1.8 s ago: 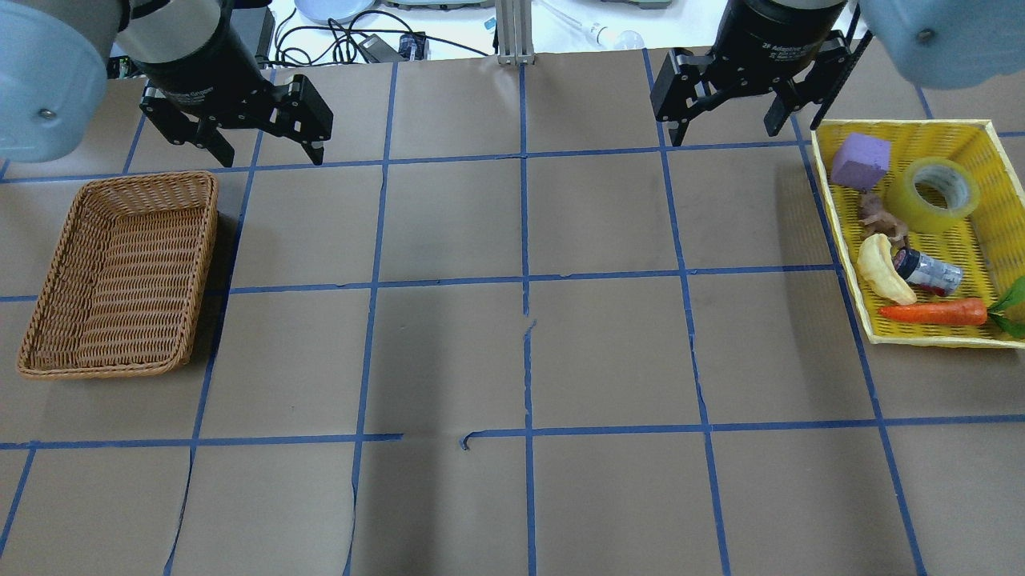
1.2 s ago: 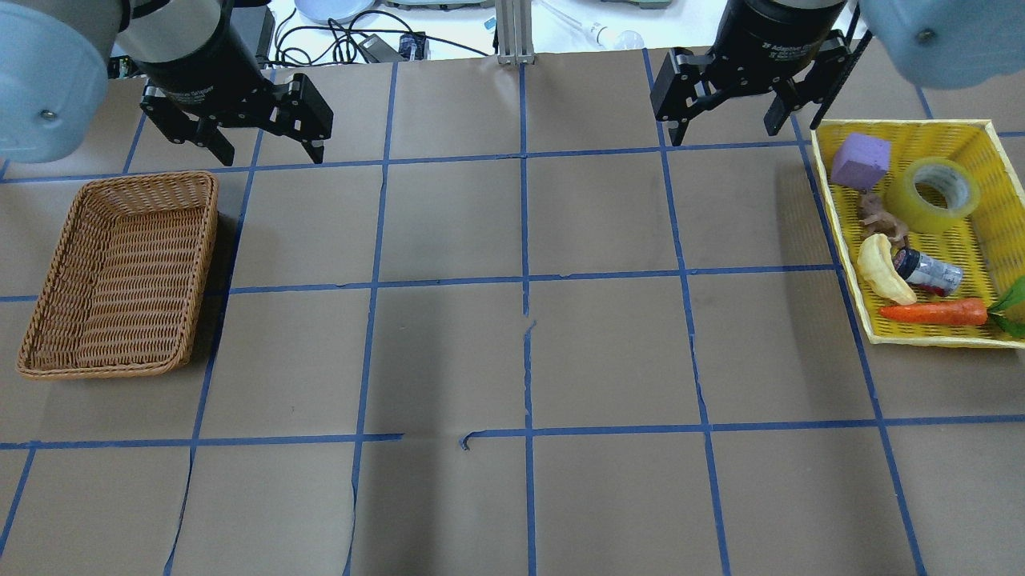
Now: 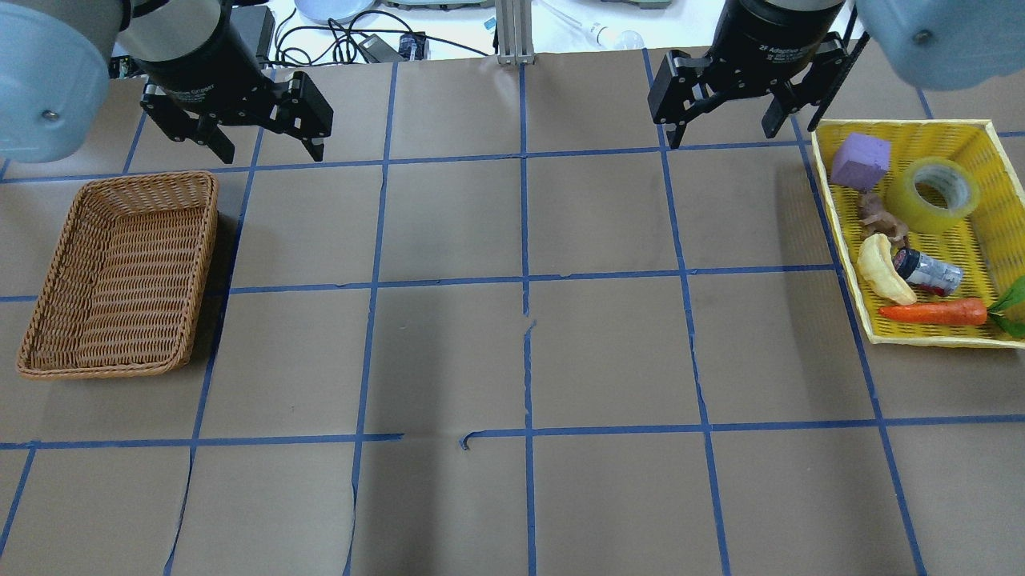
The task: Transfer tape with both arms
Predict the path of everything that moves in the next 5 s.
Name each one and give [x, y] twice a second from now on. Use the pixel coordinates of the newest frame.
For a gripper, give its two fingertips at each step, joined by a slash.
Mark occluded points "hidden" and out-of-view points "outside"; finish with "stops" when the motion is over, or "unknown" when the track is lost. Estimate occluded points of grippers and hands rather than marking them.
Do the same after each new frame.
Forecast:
yellow tape roll: [934, 194] [934, 194] [934, 194] [934, 194] [934, 194] [933, 194] [922, 186] [869, 163] [784, 153] [602, 190] [525, 198]
robot's right gripper: [675, 141]/[763, 132] [676, 141]/[764, 131] [731, 132]/[814, 120] [858, 154]/[913, 130] [918, 192]/[951, 155] [922, 211]/[947, 177] [924, 209]/[930, 200] [918, 168]/[927, 159] [753, 152]/[766, 146] [563, 183]/[577, 182] [498, 193]/[511, 192]

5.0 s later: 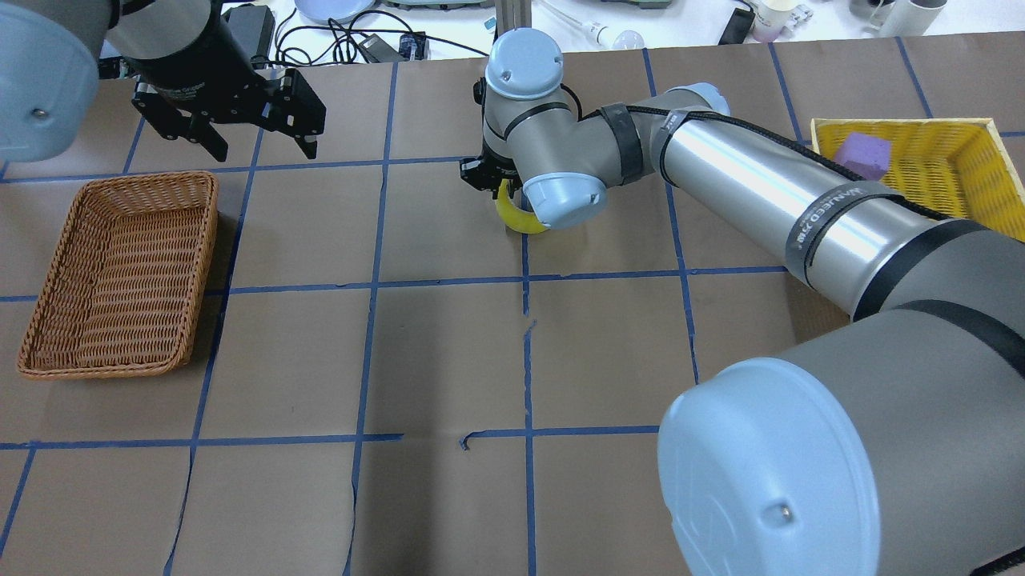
yellow tape roll: [525, 198] [522, 203] [520, 205] [520, 205] [520, 205] [520, 205] [519, 202] [517, 198] [514, 194] [404, 150] [247, 178]
robot's left gripper: [229, 155]/[311, 152] [228, 154]/[310, 151] [258, 148]/[335, 142] [372, 148]/[436, 139] [448, 175]/[504, 168] [477, 194]/[530, 189] [474, 195]/[525, 193] [480, 200]/[521, 199] [481, 191]/[493, 191] [377, 150]/[390, 149] [209, 176]/[223, 173]
robot's right gripper: [498, 193]/[511, 192] [491, 168]/[532, 167] [586, 123]/[660, 118] [696, 175]/[771, 165] [711, 113]/[798, 110] stops

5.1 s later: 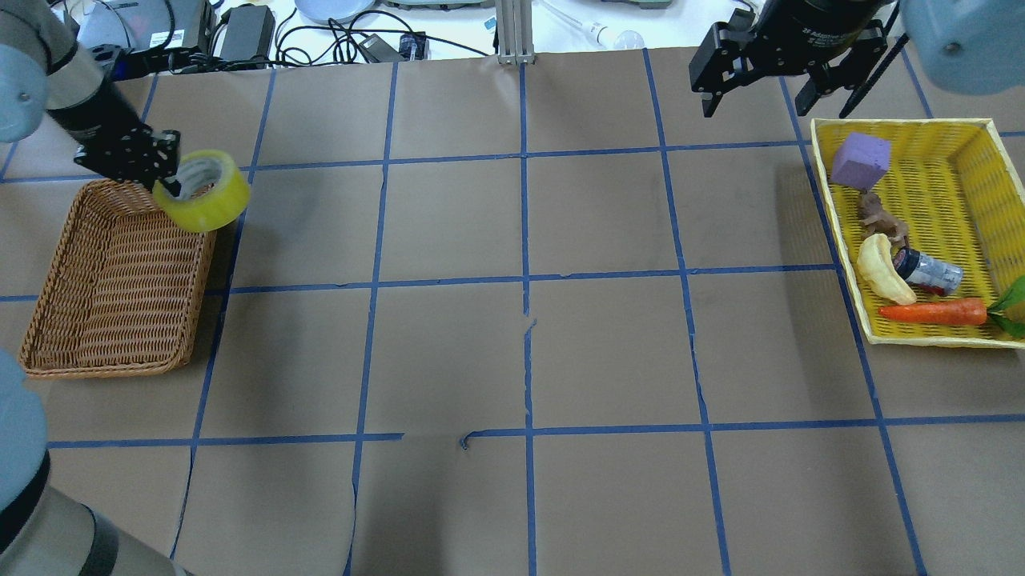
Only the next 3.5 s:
yellow tape roll: [202, 190] [169, 218] [138, 243] [139, 247] stops
robot's left gripper: [164, 195]/[177, 193] [85, 233]/[97, 232] [107, 242]/[118, 242] [95, 216]/[135, 218] [168, 154]/[224, 162] [281, 146]/[347, 147] [237, 122]/[315, 119] [227, 156]/[310, 159]

